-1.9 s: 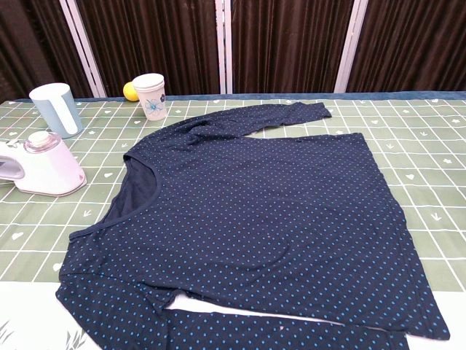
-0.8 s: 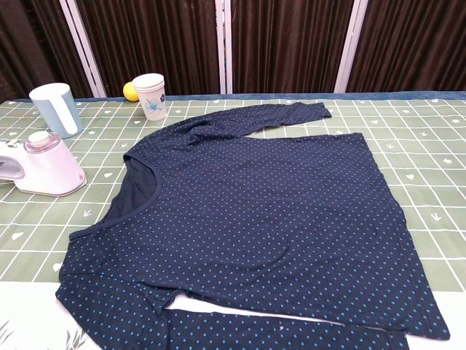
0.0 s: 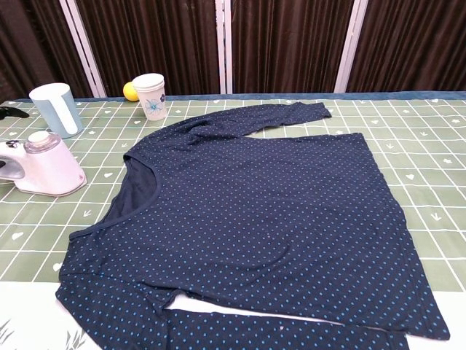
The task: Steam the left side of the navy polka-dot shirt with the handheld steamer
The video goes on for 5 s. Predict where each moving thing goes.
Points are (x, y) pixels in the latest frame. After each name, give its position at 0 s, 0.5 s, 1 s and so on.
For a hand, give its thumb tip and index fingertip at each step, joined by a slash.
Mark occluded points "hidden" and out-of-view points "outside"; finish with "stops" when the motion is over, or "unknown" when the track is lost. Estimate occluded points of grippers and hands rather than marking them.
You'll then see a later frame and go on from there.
pale pink handheld steamer: (41, 166) (40, 166) (40, 166) (38, 162) (42, 150) (82, 147) (148, 171) (176, 193) (183, 215) (194, 233) (175, 232)
silver and black robot hand: (5, 163)/(29, 116) (11, 162)/(34, 121) (15, 164)/(41, 131) (13, 157)/(25, 139) (13, 147)/(28, 124) (50, 142)/(70, 114) (118, 163)/(141, 135) (148, 184)/(168, 162) (156, 204)/(178, 183) (162, 218)/(188, 198) (145, 219)/(172, 198)

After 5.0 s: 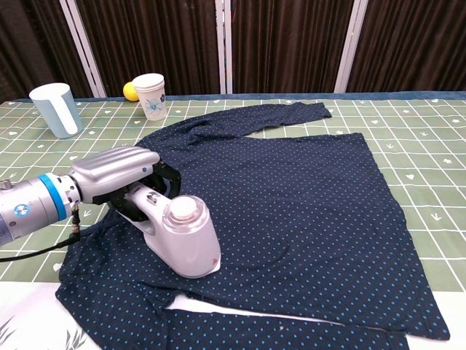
pale pink handheld steamer: (175, 232) (161, 223) (169, 231) (183, 241) (181, 235) (159, 224) (157, 236) (172, 248) (163, 244) (141, 227) (122, 160)
silver and black robot hand: (145, 219)/(172, 198) (133, 213)/(158, 190) (140, 219)/(167, 197) (153, 229)/(181, 205) (150, 224)/(178, 200) (129, 213)/(157, 189) (127, 224)/(156, 200) (141, 234)/(171, 211) (132, 230)/(163, 207) (111, 214)/(141, 191) (91, 158)/(118, 128)

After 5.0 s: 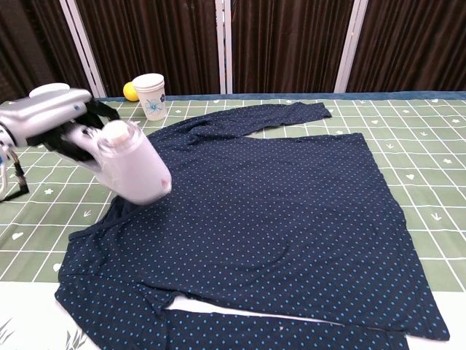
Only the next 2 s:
pale pink handheld steamer: (122, 160) (52, 149) (47, 171) (42, 174) (42, 174)
silver and black robot hand: (91, 158)/(118, 128) (25, 150)/(41, 125) (24, 176)/(49, 109) (0, 142)/(11, 74) outside

